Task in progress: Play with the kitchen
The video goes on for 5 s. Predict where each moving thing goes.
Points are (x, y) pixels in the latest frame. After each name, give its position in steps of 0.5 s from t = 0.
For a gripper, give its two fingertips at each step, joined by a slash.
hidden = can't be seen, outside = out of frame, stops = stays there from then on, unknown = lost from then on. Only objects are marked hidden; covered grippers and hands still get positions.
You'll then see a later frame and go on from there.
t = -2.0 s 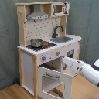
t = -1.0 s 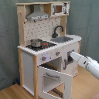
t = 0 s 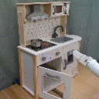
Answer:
white robot gripper: (72, 51)/(74, 53) (72, 51)/(73, 54) (71, 50)/(73, 54) (70, 49)/(73, 54) (69, 49)/(72, 55) (69, 48)/(72, 55) (69, 48)/(72, 55) (68, 49)/(71, 56) (68, 49)/(70, 56) (67, 49)/(70, 56) (67, 48)/(69, 55)

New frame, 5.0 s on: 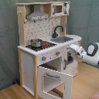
white robot gripper: (67, 48)/(69, 55) (66, 50)/(68, 57) (63, 51)/(66, 58) (61, 52)/(63, 58) (58, 51)/(61, 58) (56, 51)/(59, 57) (56, 52)/(58, 56) (56, 52)/(59, 55) (56, 53)/(59, 55) (56, 53)/(59, 54) (56, 54)/(59, 53)

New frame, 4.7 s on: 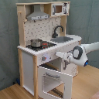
white robot gripper: (56, 54)/(59, 54) (56, 54)/(59, 53) (56, 55)/(59, 52) (56, 55)/(59, 52) (56, 55)/(60, 52) (55, 54)/(61, 51) (56, 49)/(61, 47) (58, 45)/(63, 45) (58, 43)/(64, 43) (57, 42)/(63, 42) (55, 40)/(61, 40)

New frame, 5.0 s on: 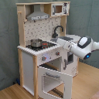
white robot gripper: (55, 40)/(61, 40) (54, 37)/(59, 39) (53, 35)/(58, 37) (52, 33)/(57, 37) (51, 31)/(56, 36) (50, 30)/(55, 35) (49, 29)/(54, 35) (48, 28)/(54, 35) (47, 29)/(53, 35) (46, 29)/(53, 35) (46, 30)/(53, 36)

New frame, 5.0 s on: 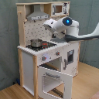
white robot gripper: (46, 30)/(53, 36) (46, 31)/(53, 36) (46, 31)/(54, 37) (46, 33)/(54, 38) (47, 35)/(56, 39) (47, 37)/(56, 40) (46, 38)/(55, 42) (45, 39)/(54, 42) (43, 39)/(52, 42) (41, 40)/(50, 43) (38, 41)/(48, 44)

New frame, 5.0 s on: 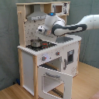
small steel pot: (37, 43) (37, 43) (37, 43) (37, 43) (37, 43) (41, 42) (45, 38) (49, 37) (54, 37) (57, 37) (60, 37)
white robot gripper: (38, 41)/(48, 44) (37, 41)/(47, 45) (36, 42)/(47, 45) (37, 42)/(47, 44) (37, 41)/(47, 44) (45, 41)/(47, 42) (49, 37)/(51, 38) (54, 36)/(55, 36) (57, 36)/(59, 36) (61, 37)/(62, 36) (64, 37)/(66, 37)

